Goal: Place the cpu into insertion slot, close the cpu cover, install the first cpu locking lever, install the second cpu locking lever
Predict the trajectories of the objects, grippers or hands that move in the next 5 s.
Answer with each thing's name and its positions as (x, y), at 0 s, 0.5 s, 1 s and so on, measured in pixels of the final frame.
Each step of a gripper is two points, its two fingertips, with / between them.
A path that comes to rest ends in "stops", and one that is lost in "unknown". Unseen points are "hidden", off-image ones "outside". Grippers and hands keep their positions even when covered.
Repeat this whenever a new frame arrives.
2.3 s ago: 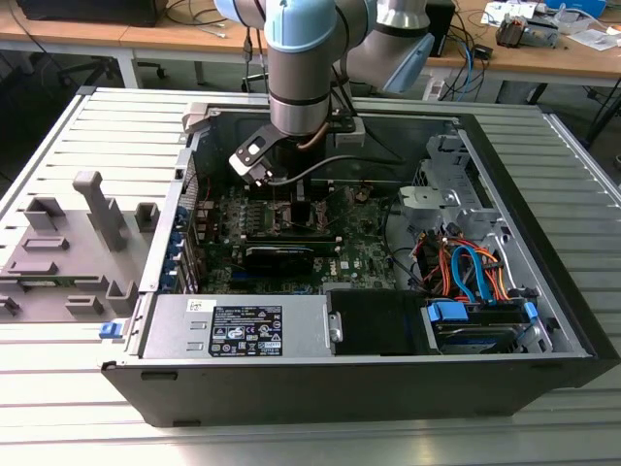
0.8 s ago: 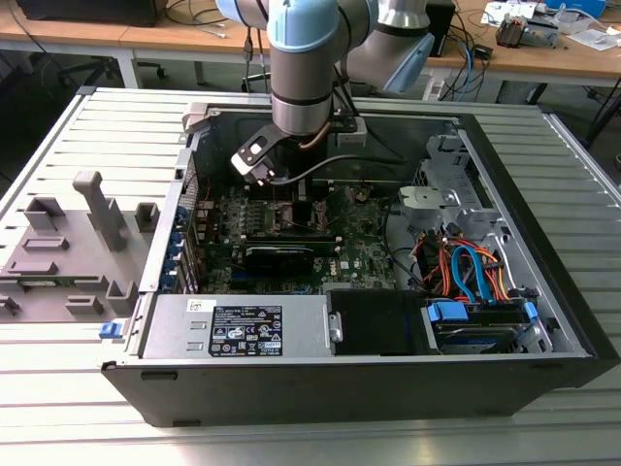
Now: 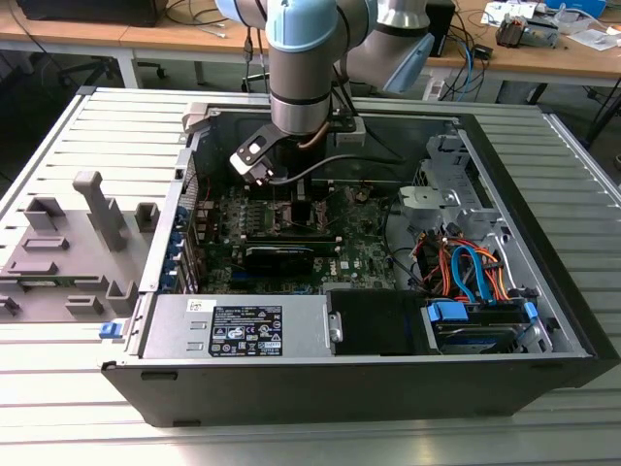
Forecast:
gripper: (299, 228)/(298, 209) (299, 228)/(298, 209) (299, 229)/(298, 208) (299, 230)/(298, 208) (299, 229)/(298, 207) (300, 224)/(298, 202) (299, 218)/(299, 210) stops

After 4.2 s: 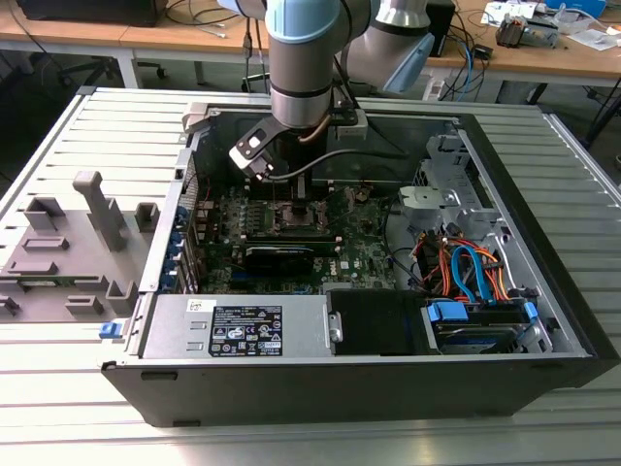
gripper: (299, 214)/(299, 214) (299, 214)/(299, 214) (299, 214)/(299, 213) (299, 209)/(299, 209) (300, 208)/(300, 207) (300, 206)/(300, 206) (300, 205)/(300, 204) (300, 201)/(300, 201) (300, 199)/(300, 199) stops

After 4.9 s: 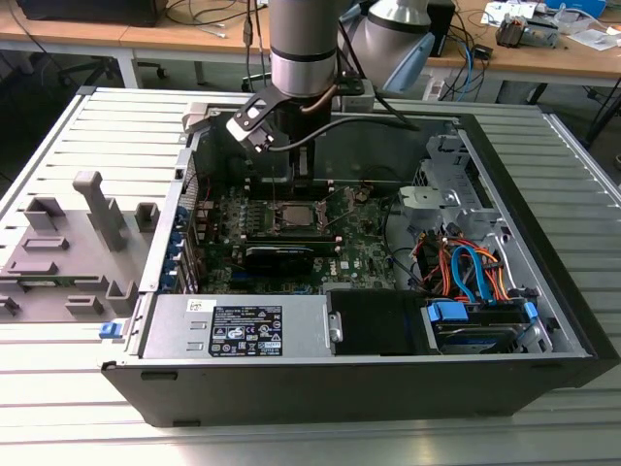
gripper: (301, 195)/(300, 195) (301, 195)/(301, 194) (301, 195)/(301, 195) (301, 195)/(301, 195) (302, 195)/(302, 195) (303, 195)/(303, 195) (304, 195)/(304, 194) (306, 194)/(306, 194) (309, 193)/(309, 193) (313, 193)/(313, 193) (320, 193)/(320, 193)

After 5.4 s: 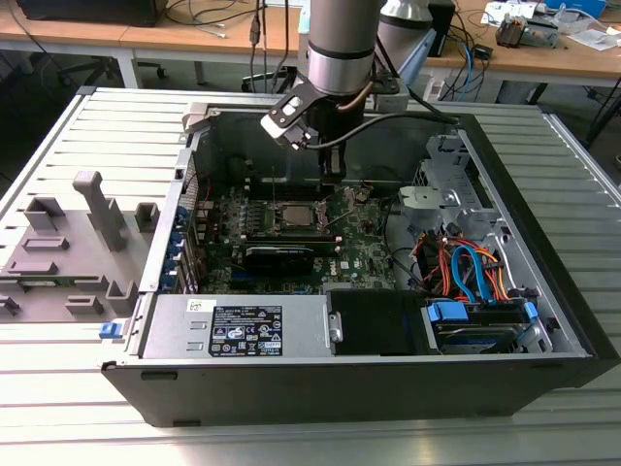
gripper: (325, 193)/(325, 193) (334, 193)/(334, 193) (340, 191)/(340, 191) (345, 187)/(345, 187) (350, 185)/(350, 185) (359, 185)/(359, 185) (364, 188)/(364, 187) (362, 202)/(362, 202) (357, 202)/(357, 202) (352, 202)/(352, 202) (349, 202)/(349, 202)

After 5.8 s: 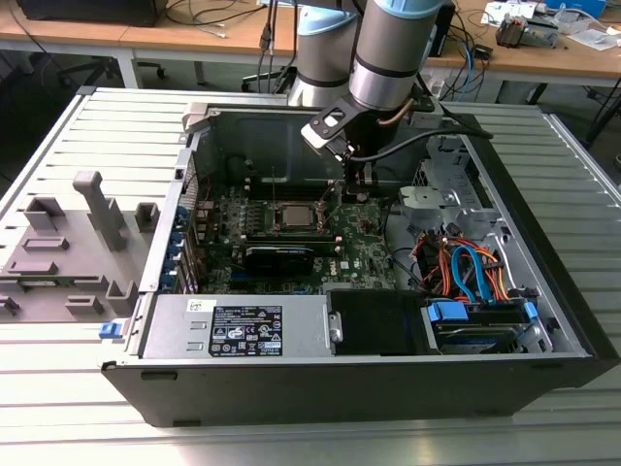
gripper: (348, 202)/(348, 202) (347, 202)/(347, 202) (345, 202)/(345, 202) (345, 202)/(345, 202) (343, 202)/(343, 202) (341, 202)/(341, 202) (339, 202)/(339, 202) (337, 202)/(337, 202) (336, 202)/(336, 202) stops

